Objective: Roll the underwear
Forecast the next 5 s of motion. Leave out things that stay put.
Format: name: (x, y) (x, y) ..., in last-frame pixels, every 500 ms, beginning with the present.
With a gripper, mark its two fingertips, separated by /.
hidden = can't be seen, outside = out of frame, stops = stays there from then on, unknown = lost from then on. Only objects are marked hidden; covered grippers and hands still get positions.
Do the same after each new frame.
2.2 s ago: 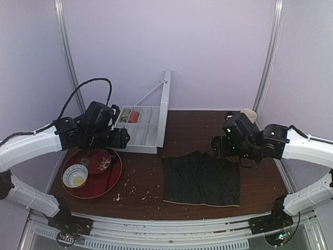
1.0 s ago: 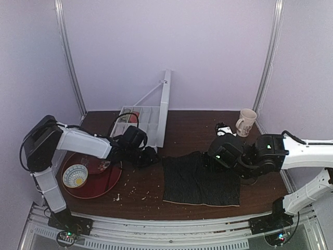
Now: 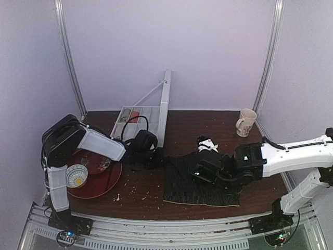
black pinstriped underwear: (201, 180) (199, 181) (197, 181) (197, 182) (196, 182) (189, 182) (174, 183) (167, 181) (164, 180) (190, 183) (192, 185)
left gripper: (169, 159)/(166, 164) (163, 163)/(161, 167) (158, 166)/(157, 170) (158, 166)/(157, 169) (158, 166)/(157, 169) (155, 156)/(154, 159) (154, 139)/(153, 142) (164, 134)/(163, 137) (176, 130)/(175, 133) (205, 137)/(203, 140) (204, 148)/(203, 151)
right gripper: (191, 176)/(194, 183) (167, 193)/(169, 200) (146, 207)/(149, 214) (148, 209)/(150, 216) (150, 211)/(151, 215) (149, 210)/(151, 213) (153, 202)/(155, 205) (169, 187)/(171, 190) (188, 175)/(189, 178) (225, 177)/(226, 180) (227, 188)/(228, 191)

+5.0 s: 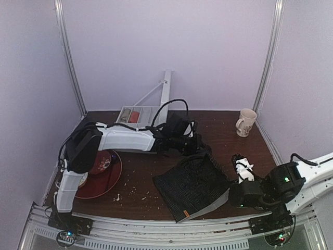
black pinstriped underwear: (193, 185) (186, 186) (182, 188) (180, 188) (180, 188) (181, 189) (181, 189) (180, 189) stops
left gripper: (206, 148)/(204, 151) (191, 153)/(190, 155) (174, 163)/(173, 166) (164, 169)/(162, 171) (158, 175)/(157, 178) (157, 179)/(155, 182) (158, 178)/(155, 183) (157, 175)/(154, 179) (155, 171)/(153, 175) stops
right gripper: (229, 185)/(229, 189) (207, 208)/(209, 211) (193, 216)/(196, 219) (187, 220)/(191, 223) (183, 222)/(188, 227) (180, 224)/(186, 229) (180, 224)/(185, 230) (179, 223)/(184, 229) (176, 222)/(182, 228) (174, 223)/(179, 228) (174, 223)/(179, 228)

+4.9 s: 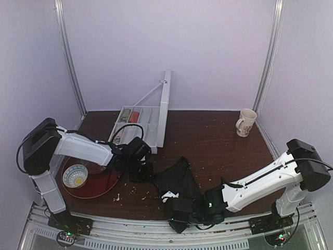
black pinstriped underwear: (178, 188) (178, 188) (178, 188) (178, 188) (178, 188) (177, 189) (178, 189) (179, 188) (180, 188) (182, 188) (185, 187)
left gripper: (156, 174)/(153, 180) (153, 173)/(151, 177) (155, 177)/(152, 182) (158, 177)/(155, 182) (158, 177)/(155, 182) (157, 178)/(155, 182) (157, 178)/(155, 182) (158, 176)/(156, 179) (158, 172)/(156, 175) (162, 168)/(160, 171) (166, 165)/(164, 167)
right gripper: (173, 223)/(178, 229) (174, 221)/(180, 227) (175, 220)/(181, 226) (175, 220)/(181, 226) (173, 222)/(179, 228) (167, 227)/(173, 232) (169, 228)/(174, 233) (172, 228)/(177, 233) (177, 227)/(181, 231) (183, 224)/(188, 228) (190, 220)/(195, 224)

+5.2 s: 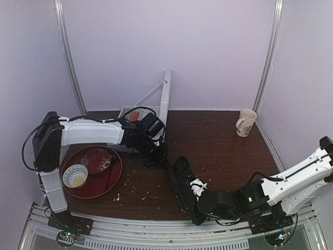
black pinstriped underwear: (186, 186) (188, 186) (190, 185) (185, 187) (180, 189) (177, 189) stops
left gripper: (168, 163)/(166, 166) (171, 162)/(169, 165) (174, 162)/(172, 165) (169, 167)/(166, 170) (163, 172)/(161, 176) (157, 176)/(153, 182) (153, 182)/(148, 190) (160, 194)/(155, 203) (165, 202)/(161, 211) (166, 203)/(163, 211) (167, 202)/(163, 210)
right gripper: (194, 218)/(198, 222) (198, 217)/(202, 221) (202, 216)/(206, 220) (189, 217)/(194, 224) (177, 219)/(183, 227) (171, 217)/(181, 228) (169, 216)/(181, 228) (184, 216)/(192, 226) (191, 218)/(197, 227) (189, 220)/(196, 228) (186, 219)/(193, 227)

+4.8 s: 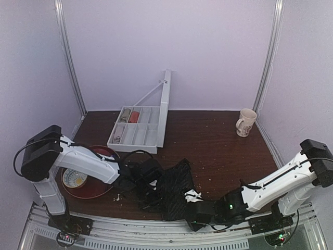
black pinstriped underwear: (176, 190) (178, 189) (182, 189) (184, 188) (188, 187) (191, 186) stops
left gripper: (166, 203)/(163, 210) (168, 200)/(165, 208) (175, 195)/(172, 202) (177, 195)/(174, 201) (181, 193)/(178, 200) (186, 192)/(184, 198) (192, 191)/(189, 197) (192, 191)/(190, 197) (191, 191)/(188, 197) (190, 191)/(187, 197) (187, 190)/(185, 195)
right gripper: (188, 220)/(195, 228) (184, 218)/(190, 226) (180, 219)/(185, 227) (188, 217)/(193, 225) (201, 211)/(205, 220) (203, 212)/(208, 221) (203, 212)/(208, 222) (201, 211)/(206, 219) (192, 208)/(198, 213) (189, 207)/(196, 212) (189, 208)/(196, 213)

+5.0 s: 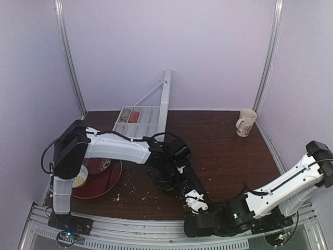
black pinstriped underwear: (193, 186) (193, 186) (193, 187) (193, 187) (193, 187) (192, 186) (189, 184) (185, 183) stops
left gripper: (187, 190)/(185, 195) (187, 189)/(184, 195) (187, 190)/(184, 196) (187, 190)/(184, 196) (186, 190)/(184, 196) (184, 188)/(181, 194) (175, 186)/(172, 190) (166, 186)/(163, 190) (161, 185)/(158, 189) (160, 183)/(158, 187) (163, 183)/(161, 187)
right gripper: (189, 208)/(196, 213) (189, 210)/(196, 215) (191, 214)/(197, 217) (192, 215)/(197, 218) (190, 213)/(196, 216) (192, 211)/(197, 214) (198, 208)/(202, 212) (200, 207)/(203, 210) stops

